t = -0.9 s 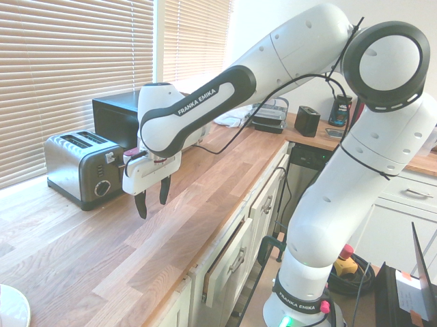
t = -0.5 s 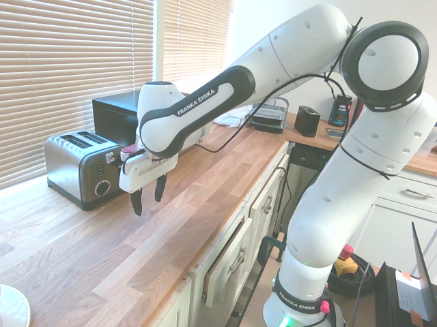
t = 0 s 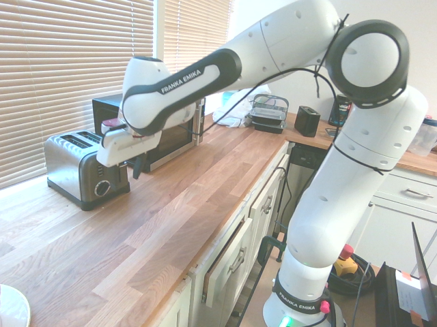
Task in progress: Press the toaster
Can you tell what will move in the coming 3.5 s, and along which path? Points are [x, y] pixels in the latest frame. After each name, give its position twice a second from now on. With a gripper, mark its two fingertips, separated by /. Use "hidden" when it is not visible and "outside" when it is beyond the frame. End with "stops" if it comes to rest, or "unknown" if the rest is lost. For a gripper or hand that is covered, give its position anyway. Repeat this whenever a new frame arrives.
toaster lever: [122, 165] [122, 165] [122, 165] [122, 165] [122, 165] [122, 165] [122, 169] [123, 176]
robot gripper: [114, 190]/[135, 178] [104, 165]/[126, 155] [105, 163]/[124, 156] [107, 163]/[123, 157] [115, 161]/[122, 159] [119, 162]/[122, 161] [120, 168]/[123, 167] [120, 176]/[123, 174]

